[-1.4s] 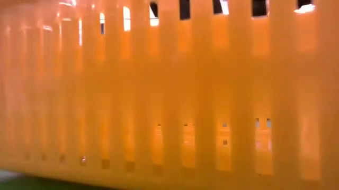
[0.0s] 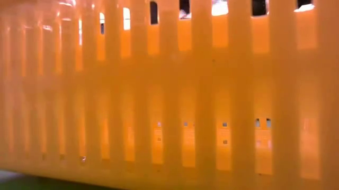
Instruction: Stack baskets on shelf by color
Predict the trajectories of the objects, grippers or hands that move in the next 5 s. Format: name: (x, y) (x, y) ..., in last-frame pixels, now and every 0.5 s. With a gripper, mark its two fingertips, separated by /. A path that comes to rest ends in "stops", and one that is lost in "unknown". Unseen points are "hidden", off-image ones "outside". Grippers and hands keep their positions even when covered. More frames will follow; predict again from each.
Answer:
stack of yellow baskets: (169, 87) (175, 86) (180, 85) (195, 82) (215, 84) (215, 84) (215, 84) (215, 84) (216, 84) (217, 84) (220, 84)
left gripper: outside outside outside outside (150, 39)/(157, 37) (143, 17)/(147, 16) (122, 24)/(138, 22) (101, 32)/(128, 29) (98, 36)/(129, 33) (107, 38)/(138, 35) (114, 39)/(144, 36)

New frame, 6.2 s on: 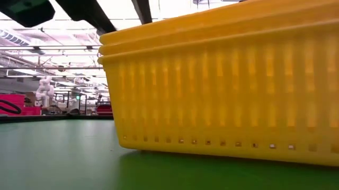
stack of yellow baskets: (229, 84) (212, 85) (196, 85) (184, 85) (189, 85) (175, 85) (181, 89) (198, 95) (206, 99) (205, 98) (200, 96)
left gripper: (123, 41)/(150, 37) (152, 33)/(172, 28) (182, 25)/(194, 20) (193, 24)/(200, 18) (133, 49)/(140, 46) (120, 62)/(127, 60) (158, 70)/(164, 68) (189, 65)/(194, 63) (205, 49)/(212, 43) (212, 49)/(227, 31) (200, 81)/(207, 84)

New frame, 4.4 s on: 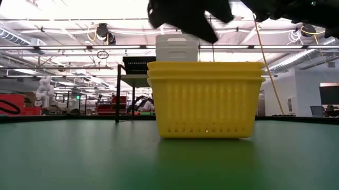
stack of yellow baskets: (206, 99) (201, 97) (205, 75) (216, 41) (221, 18) (219, 27) (217, 46) (218, 47) (219, 52) (220, 57) (220, 63)
left gripper: (215, 43)/(231, 20) (202, 74)/(211, 74) (204, 67)/(209, 73) (214, 34)/(220, 35) (220, 13)/(225, 11) (218, 23)/(223, 22) (217, 44)/(221, 43) (218, 46)/(222, 46) (220, 49)/(225, 49) (223, 53)/(228, 52) (223, 55)/(227, 55)

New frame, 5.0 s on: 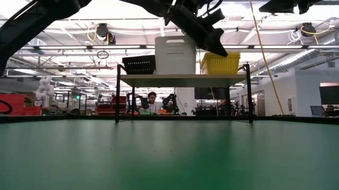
left gripper: (223, 55)/(227, 55) (227, 53)/(231, 53) (210, 11)/(214, 9) (173, 26)/(176, 22) (120, 14)/(123, 10) (87, 21)/(90, 19) (80, 40)/(83, 38) (80, 45)/(82, 43) (81, 49)/(84, 47) (83, 54)/(86, 52) (85, 60)/(88, 58)
right gripper: (258, 9)/(261, 12) (258, 9)/(261, 12) (257, 7)/(260, 10) (230, 1)/(234, 2) (234, 0)/(237, 0) (252, 6)/(255, 8) (253, 27)/(255, 30) (253, 33)/(255, 36) (259, 33)/(261, 36) (261, 30)/(264, 34) (262, 27)/(264, 30)

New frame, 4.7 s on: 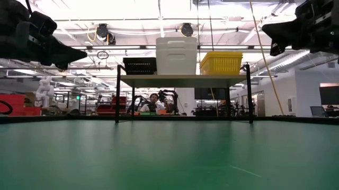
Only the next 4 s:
left gripper: (85, 56)/(87, 54) (85, 62)/(88, 60) (86, 69)/(88, 67) stops

